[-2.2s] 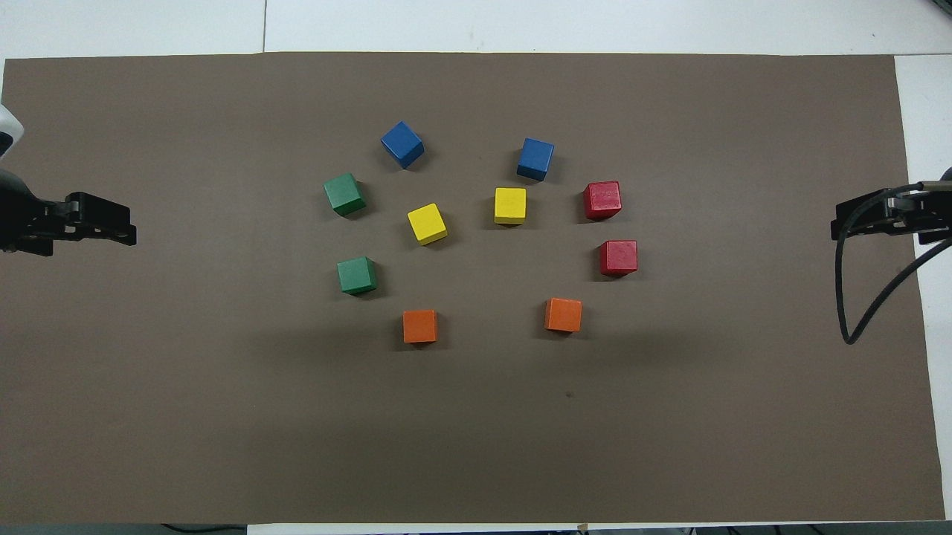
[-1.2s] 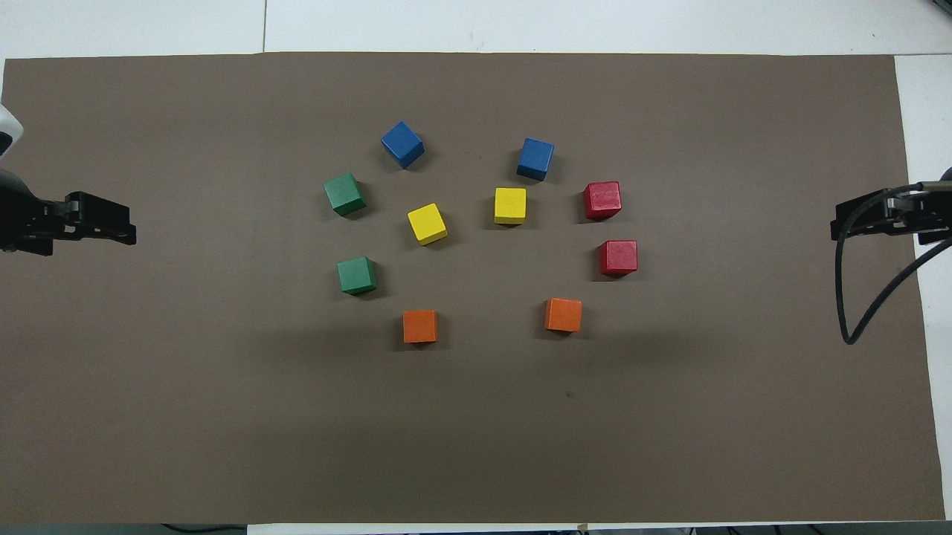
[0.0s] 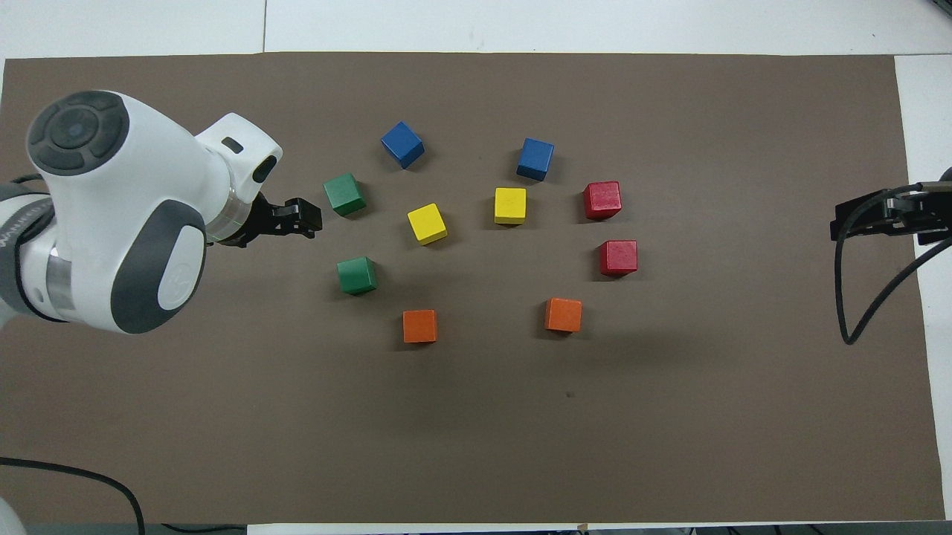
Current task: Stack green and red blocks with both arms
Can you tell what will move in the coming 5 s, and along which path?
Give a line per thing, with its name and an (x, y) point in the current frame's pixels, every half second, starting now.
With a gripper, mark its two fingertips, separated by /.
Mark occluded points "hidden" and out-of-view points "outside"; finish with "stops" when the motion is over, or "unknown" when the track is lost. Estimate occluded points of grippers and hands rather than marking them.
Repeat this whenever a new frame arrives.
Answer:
green block: (355, 275) (355, 275) (355, 275) (355, 275) (355, 275) (354, 274) (313, 260) (242, 239) (195, 234) (172, 234) (177, 235)
robot's left gripper: (306, 228)/(243, 237) (358, 243)/(302, 255) (364, 252)/(311, 266) (377, 259)/(325, 274) (377, 263)/(327, 279) (371, 268)/(337, 278) (331, 244)/(301, 253) (229, 229)/(197, 234) (189, 228)/(157, 231) stops
robot's right gripper: (921, 234)/(838, 230) (917, 236)/(835, 233) (904, 237)/(824, 234) (783, 220)/(711, 222) (724, 219)/(659, 220) (692, 241)/(632, 242) (675, 246)/(617, 249) (656, 246)/(601, 248) (649, 246)/(596, 248) (651, 255)/(599, 257) (648, 254)/(596, 256)

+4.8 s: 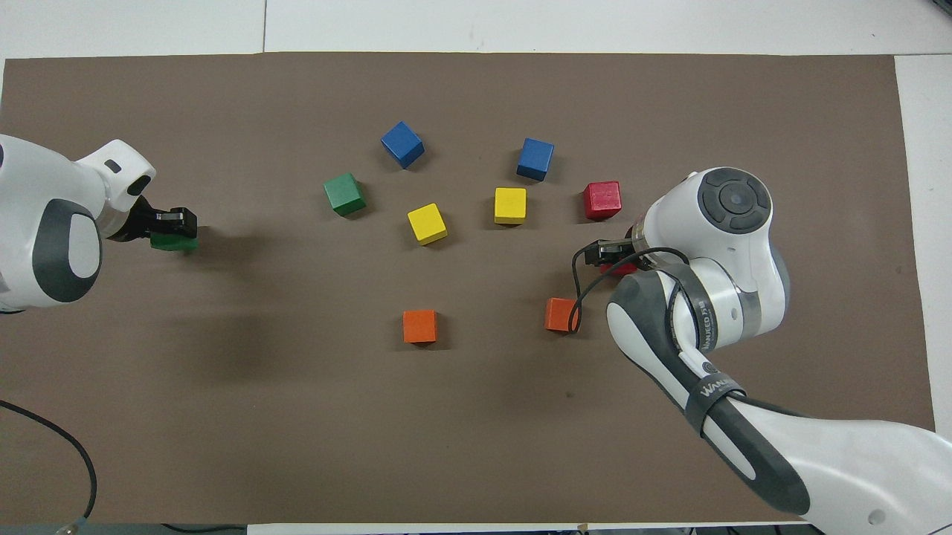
red block: (619, 257) (619, 257) (620, 252) (690, 228) (747, 224) (750, 236) (750, 245) (752, 253) stops
robot's left gripper: (189, 230)/(159, 232) (195, 235)/(165, 238) (200, 232)/(156, 235) (200, 207)/(147, 212) (294, 179)/(239, 194) (352, 172)/(302, 193) (352, 165)/(304, 188) (361, 177)/(314, 199) (361, 179)/(314, 201) (366, 182)/(320, 205) (370, 183)/(325, 206)
robot's right gripper: (650, 254)/(598, 256) (640, 252)/(589, 254) (629, 248)/(600, 249) (706, 213)/(673, 213) (775, 216)/(743, 217) (761, 226)/(731, 229) (762, 237)/(733, 241) (763, 246)/(734, 249) (761, 248)/(732, 252) (767, 247)/(729, 252) (791, 202)/(735, 207)

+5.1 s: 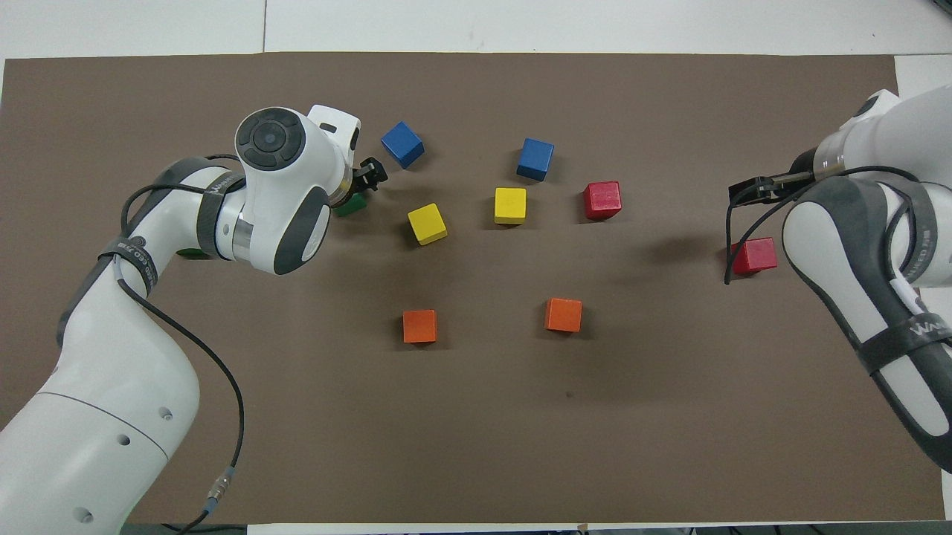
green block: (347, 198) (340, 195) (251, 187) (149, 208) (152, 219) (155, 221) (156, 224) stops
red block: (602, 199) (602, 199) (602, 199) (602, 199) (602, 199) hidden hidden hidden hidden (716, 162) (761, 192)
robot's left gripper: (370, 183)/(324, 206) (355, 188)/(328, 201) (270, 182)/(237, 190) (169, 207)/(136, 209) (170, 220)/(138, 219) (173, 222)/(141, 222) (172, 227)/(141, 226) (173, 228)/(142, 227) (175, 229)/(144, 229) (177, 230)/(144, 229) (184, 230)/(129, 229)
robot's right gripper: (792, 192)/(735, 198) (753, 154)/(693, 165) (689, 145)/(630, 155) (638, 153)/(583, 161) (640, 167)/(587, 173) (635, 178)/(583, 184) (631, 193)/(581, 198) (619, 200)/(587, 202) (642, 171)/(609, 171) (748, 155)/(712, 160) (791, 195)/(756, 199)

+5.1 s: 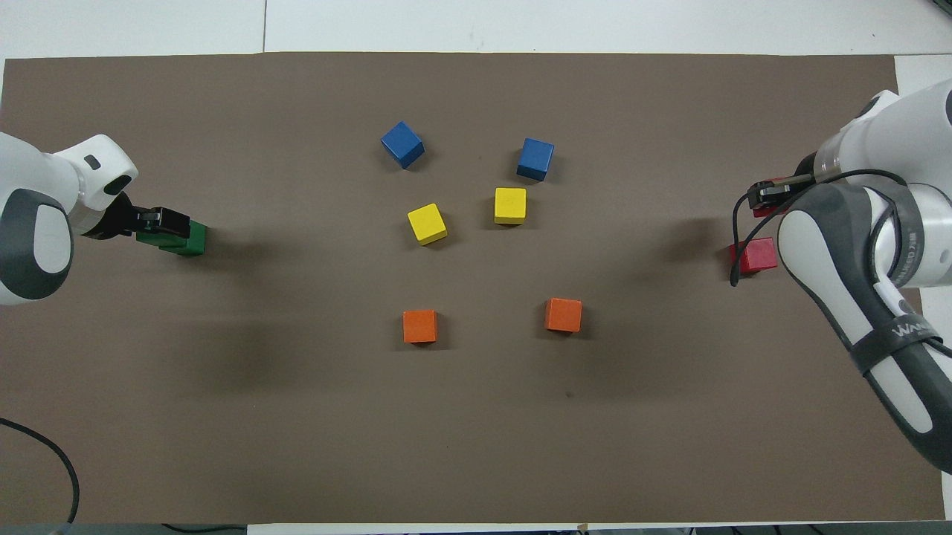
red block: (773, 201) (769, 221) (769, 239) (773, 246) stops
robot's left gripper: (177, 227)/(121, 226) (127, 231)/(61, 229) (92, 260)/(18, 258) (97, 248)/(18, 245) (114, 238)/(36, 237) stops
robot's right gripper: (793, 205)/(759, 208) (781, 227)/(747, 230) (787, 241)/(754, 243) (792, 250)/(759, 252) (788, 253)/(755, 255) stops

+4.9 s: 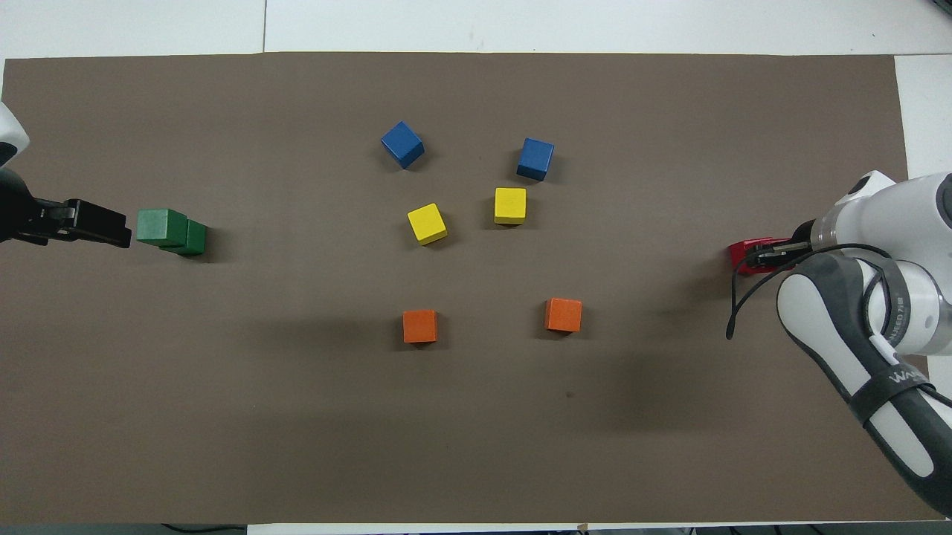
robot's right gripper: (783, 257)/(751, 259) (783, 254)/(751, 257) (784, 254)/(752, 257) (784, 254)/(752, 257) (784, 254)/(752, 257) (796, 254)/(743, 258) (814, 230)/(757, 234) (886, 186)/(811, 194) (919, 200)/(838, 209) (932, 211)/(849, 219) (951, 212)/(868, 217)

